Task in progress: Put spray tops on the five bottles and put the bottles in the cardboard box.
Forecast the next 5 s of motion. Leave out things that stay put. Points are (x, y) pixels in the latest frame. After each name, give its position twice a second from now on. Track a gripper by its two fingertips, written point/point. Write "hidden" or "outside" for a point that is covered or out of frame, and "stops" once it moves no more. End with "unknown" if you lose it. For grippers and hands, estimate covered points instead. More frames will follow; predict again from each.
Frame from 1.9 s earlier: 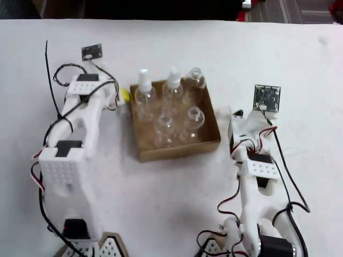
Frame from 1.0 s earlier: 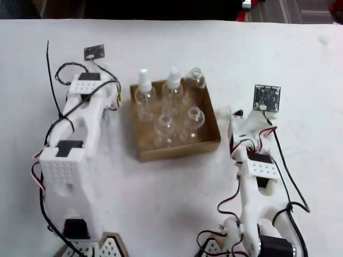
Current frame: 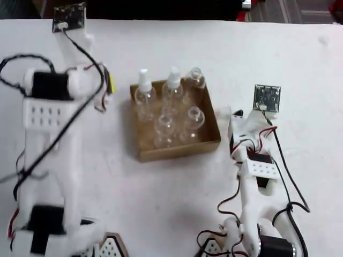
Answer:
white spray top: hidden (102, 95) (125, 87) (149, 79) (169, 72) (168, 71) (168, 70) (167, 70) (167, 74) (168, 90) (164, 105)
left gripper: (96, 87)/(110, 86) (95, 87)/(113, 86) (120, 77)/(137, 78) (147, 66)/(163, 70) (168, 56)/(183, 62) (167, 55)/(183, 61) (167, 54)/(182, 60) (166, 53)/(181, 60) (166, 58)/(181, 65) (166, 75)/(180, 82) (160, 92)/(174, 98)

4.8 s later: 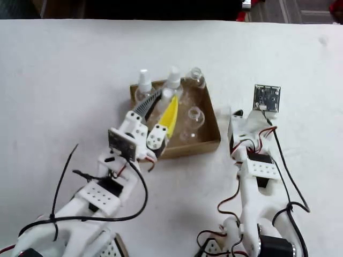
white spray top: (166, 102) (162, 109) (159, 115) (157, 117) stops
left gripper: (162, 89)/(176, 95) (158, 97)/(172, 102) (154, 104)/(167, 108) (150, 106)/(164, 109) (144, 101)/(166, 107) (139, 97)/(168, 105) (128, 98)/(164, 106) (100, 112)/(136, 113) (89, 116)/(123, 116) (85, 114)/(107, 115) (84, 114)/(93, 115)

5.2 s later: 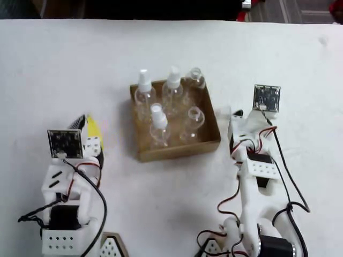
left gripper: (85, 115)/(89, 115) (86, 116)/(91, 116) (95, 118)/(100, 119) (106, 121)/(111, 122) (101, 123)/(111, 125) (88, 120)/(111, 125) (91, 115)/(99, 115) (93, 115)/(101, 115) (95, 115)/(104, 116) stops

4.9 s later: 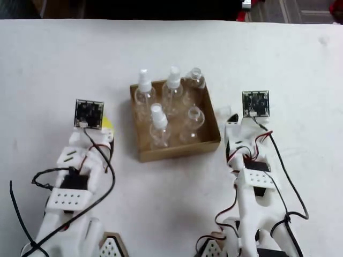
right gripper: (237, 114)/(243, 115) (237, 114)/(243, 115) (237, 114)/(243, 113) (234, 115)/(243, 109) (232, 115)/(243, 105) (228, 118)/(240, 104) (229, 118)/(240, 105) (231, 117)/(241, 106) (229, 115)/(238, 105) (227, 111)/(233, 104) (235, 102)/(241, 95)

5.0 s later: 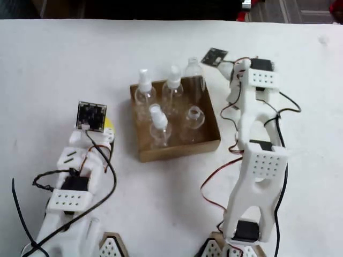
white spray top: hidden hidden hidden hidden hidden hidden hidden (197, 35) (197, 37) (201, 44) (204, 49)
clear plastic bottle: (194, 82) (194, 82) (194, 82) (194, 82) (194, 82) (194, 82) (194, 82) (194, 82) (194, 83) (195, 88) (196, 93)
right gripper: (235, 102)/(241, 95) (254, 81)/(261, 74) (234, 62)/(243, 57) (213, 43)/(225, 39) (196, 29)/(209, 26) (193, 30)/(206, 28) (193, 31)/(206, 28) (194, 30)/(206, 28) (194, 31)/(207, 30) (197, 37)/(210, 36) (200, 41)/(213, 41)

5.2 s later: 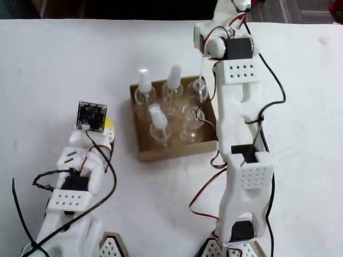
white spray top: (204, 51) (206, 55) (205, 48) (208, 40) (209, 38) (217, 25) (230, 56) (245, 98) (257, 124) (256, 87) (256, 51)
clear plastic bottle: (196, 94) (198, 103) (197, 99) (198, 93) stops
right gripper: (200, 42)/(213, 42) (202, 44)/(215, 45) (200, 39)/(214, 39) (204, 31)/(218, 32) (206, 28)/(220, 29) (215, 12)/(230, 12) (226, 42)/(244, 40) (238, 84)/(259, 78) (247, 109)/(270, 102) (248, 73)/(271, 68) (249, 36)/(272, 34)

